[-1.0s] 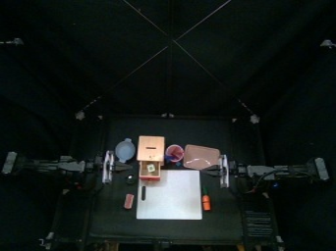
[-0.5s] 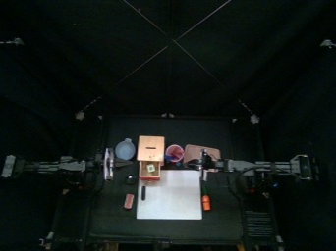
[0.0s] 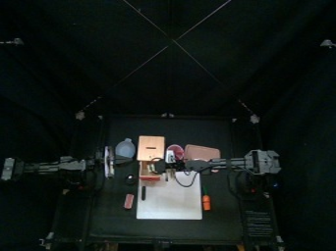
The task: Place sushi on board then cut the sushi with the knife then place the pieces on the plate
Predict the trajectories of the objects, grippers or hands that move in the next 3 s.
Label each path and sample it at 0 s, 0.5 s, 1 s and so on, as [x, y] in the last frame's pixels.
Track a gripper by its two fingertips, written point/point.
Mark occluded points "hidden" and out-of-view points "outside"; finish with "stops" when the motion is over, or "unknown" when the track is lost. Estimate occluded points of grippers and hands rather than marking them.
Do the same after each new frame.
green and white sushi roll: [151, 168] hidden hidden hidden hidden hidden [169, 166]
robot's right gripper: [157, 172]/[157, 164] [153, 175]/[152, 164] [152, 175]/[150, 163] [151, 174]/[149, 163] [150, 174]/[148, 165] [153, 168]/[152, 158] [171, 175]/[172, 165]

